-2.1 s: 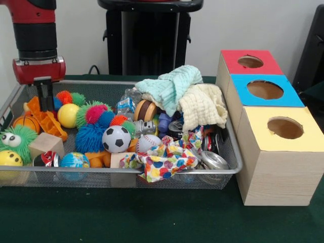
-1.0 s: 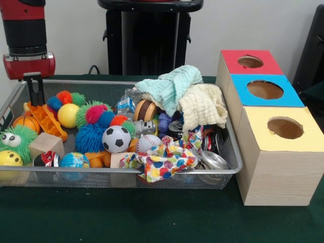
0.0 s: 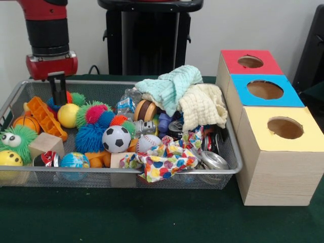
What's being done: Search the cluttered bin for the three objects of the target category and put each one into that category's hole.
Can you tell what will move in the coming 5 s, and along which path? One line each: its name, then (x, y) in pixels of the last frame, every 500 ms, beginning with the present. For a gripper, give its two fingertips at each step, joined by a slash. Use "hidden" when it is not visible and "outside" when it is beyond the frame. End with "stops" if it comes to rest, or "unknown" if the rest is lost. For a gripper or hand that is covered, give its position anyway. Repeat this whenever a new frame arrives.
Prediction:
gripper: (59, 106)/(59, 106) (75, 103)/(75, 103) (57, 99)/(57, 99) (48, 97)/(48, 97) (52, 98)/(52, 98) (57, 100)/(57, 100) (58, 101)/(58, 101) (56, 98)/(47, 100) (57, 96)/(39, 100) (61, 97)/(43, 101) (62, 95)/(45, 99)

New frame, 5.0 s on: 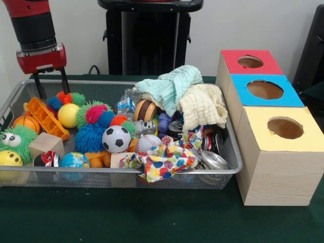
gripper: (62, 95)/(45, 99) (61, 89)/(44, 94) (66, 94)/(49, 100) (81, 96)/(64, 104) (85, 94)/(70, 102) (66, 91)/(49, 99) (53, 88)/(35, 94) (48, 96)/(30, 102) (50, 111)/(32, 117) (55, 116)/(38, 123) (61, 122)/(44, 129)

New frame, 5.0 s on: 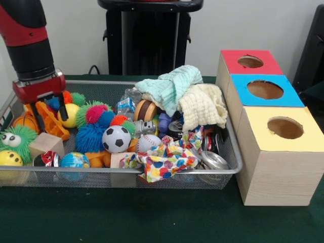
gripper: (62, 123)/(45, 130) (79, 132)/(63, 139) (85, 137)/(70, 145) (68, 133)/(52, 139) (49, 123)/(31, 129) (52, 117)/(34, 123) (59, 114)/(43, 120) (63, 112)/(47, 119) (64, 114)/(48, 120) (63, 118)/(46, 124) (65, 126)/(48, 132)

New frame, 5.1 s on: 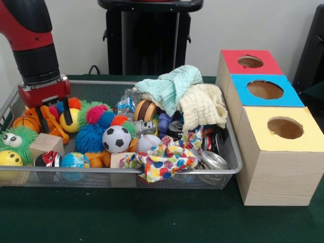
orange toy brick: (50, 123) (56, 124) (55, 122) (56, 117) (53, 111) (51, 115) stops
yellow tennis ball: (71, 120) (75, 114) (75, 113) (76, 111) (74, 114) (71, 119) stops
gripper: (67, 128)/(51, 134) (71, 131)/(61, 135) (67, 131)/(60, 134) (65, 121)/(60, 123) (85, 96)/(85, 96) (121, 77)/(121, 77) (124, 72)/(124, 72) (84, 61)/(84, 61) (54, 49)/(54, 49) (41, 44)/(41, 44) (38, 43)/(38, 43)

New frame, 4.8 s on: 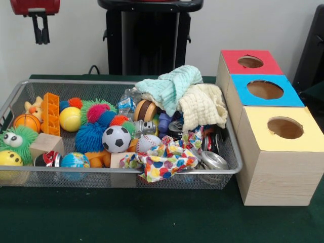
gripper: (39, 43)/(39, 43) (37, 43)/(37, 43) (37, 42)/(32, 42) (40, 41)/(21, 42) (40, 41)/(21, 42) (45, 46)/(26, 48) (58, 61)/(41, 64) (63, 73)/(46, 76) (59, 87)/(42, 90) (52, 99)/(35, 102) (45, 109)/(28, 113)

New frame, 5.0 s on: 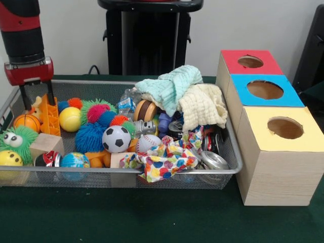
orange toy brick: (50, 117) (52, 122) (53, 123) (54, 124) (61, 112) (84, 91) (116, 78) (117, 95) (117, 104) stops
gripper: (48, 105)/(31, 109) (44, 113)/(27, 116) (45, 114)/(28, 118) (46, 115)/(29, 119) (36, 115)/(36, 115) (57, 90)/(57, 90) (95, 71)/(95, 71) (108, 67)/(103, 67) (102, 64)/(86, 66) (85, 62)/(67, 63) (72, 63)/(54, 64)

